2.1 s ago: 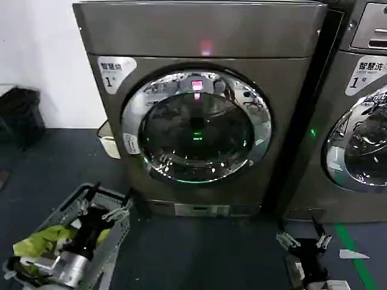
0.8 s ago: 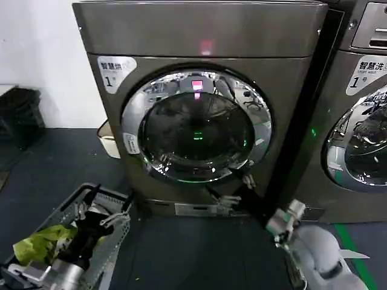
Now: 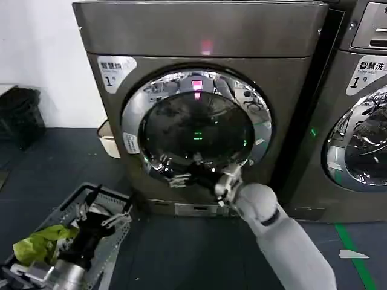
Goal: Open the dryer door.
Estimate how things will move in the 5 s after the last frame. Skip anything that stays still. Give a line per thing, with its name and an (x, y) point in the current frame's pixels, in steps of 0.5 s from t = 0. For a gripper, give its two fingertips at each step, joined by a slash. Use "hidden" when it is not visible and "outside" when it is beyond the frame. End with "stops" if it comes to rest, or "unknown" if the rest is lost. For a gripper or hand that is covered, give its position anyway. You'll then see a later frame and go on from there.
round chrome and glass dryer door: (197, 128) (197, 128) (197, 128) (197, 128) (196, 129) (194, 133) (192, 137) (192, 144) (194, 151) (197, 159) (202, 166)
left gripper: (101, 184)/(134, 192) (101, 185)/(134, 193) (101, 186)/(134, 194) (101, 187)/(134, 195) (94, 189)/(128, 197) (81, 189)/(114, 198) (69, 183)/(99, 193) (67, 171)/(94, 180) (79, 158)/(104, 167) (99, 152)/(120, 162) (129, 156)/(146, 171)
right gripper: (158, 173)/(181, 154) (143, 168)/(165, 149) (130, 164)/(153, 145) (124, 164)/(146, 145) (118, 171)/(139, 149) (113, 181)/(136, 156) (111, 195)/(135, 165) (117, 212)/(138, 175) (134, 233)/(146, 195) (158, 245)/(163, 205) (191, 243)/(194, 203)

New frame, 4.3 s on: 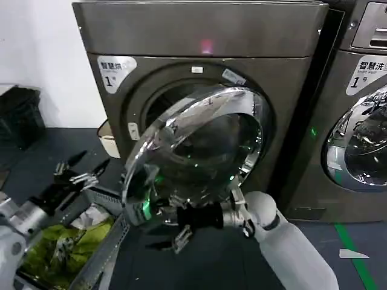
round chrome and glass dryer door: (195, 156) (200, 163) (205, 170) (209, 176) (229, 187) (273, 198) (305, 199) (323, 195) (333, 190) (339, 185) (341, 181)
left gripper: (86, 150)/(110, 159) (117, 154)/(136, 168) (148, 158)/(162, 177) (172, 159)/(184, 179) (195, 181)/(212, 207) (224, 192)/(242, 220) (255, 200)/(273, 233) (274, 200)/(293, 232) (291, 198)/(312, 230) (300, 197)/(323, 228) (303, 191)/(327, 220)
right gripper: (145, 246)/(151, 206) (178, 244)/(181, 204) (211, 242)/(212, 202) (253, 233)/(257, 195) (304, 215)/(310, 184) outside outside outside outside outside outside

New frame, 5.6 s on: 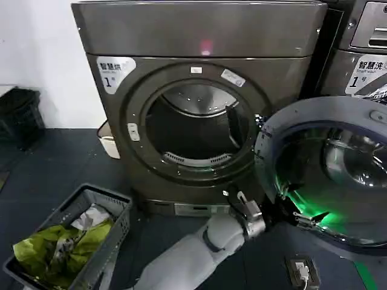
round chrome and glass dryer door: (342, 176) (342, 172) (342, 169) stops
left gripper: (305, 184)/(330, 213) (305, 182)/(330, 210) (305, 181)/(331, 207) (296, 178)/(321, 204) (274, 176)/(296, 200) (251, 173)/(271, 197) (189, 179)/(202, 205) (132, 189)/(137, 217) (99, 203)/(95, 231) (73, 214)/(63, 243) (64, 220)/(51, 248)

